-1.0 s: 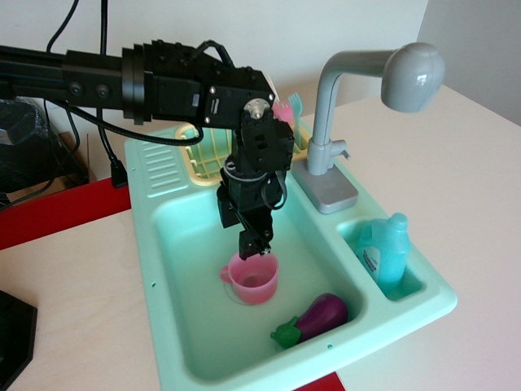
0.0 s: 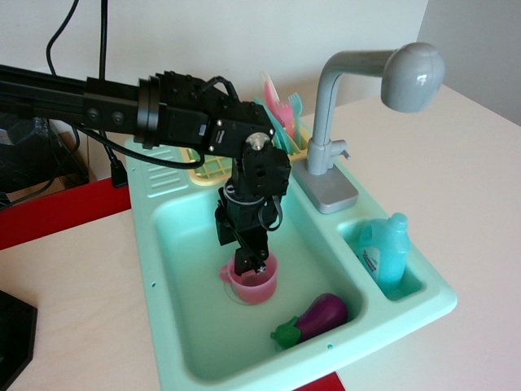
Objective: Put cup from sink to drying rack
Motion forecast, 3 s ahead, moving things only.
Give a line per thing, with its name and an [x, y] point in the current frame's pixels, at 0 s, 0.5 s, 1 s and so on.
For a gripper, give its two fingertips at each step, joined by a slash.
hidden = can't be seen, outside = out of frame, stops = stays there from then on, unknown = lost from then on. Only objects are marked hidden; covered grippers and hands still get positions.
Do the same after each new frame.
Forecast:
pink cup: [252, 277] [237, 265] [226, 244] [241, 142] [233, 129] [235, 157] [235, 164]
black robot gripper: [241, 275]/[224, 244] [227, 265]/[218, 253] [216, 239]/[212, 235] [231, 140]/[227, 135] [225, 126]/[221, 122] [225, 153]/[222, 148] [227, 162]/[215, 152]

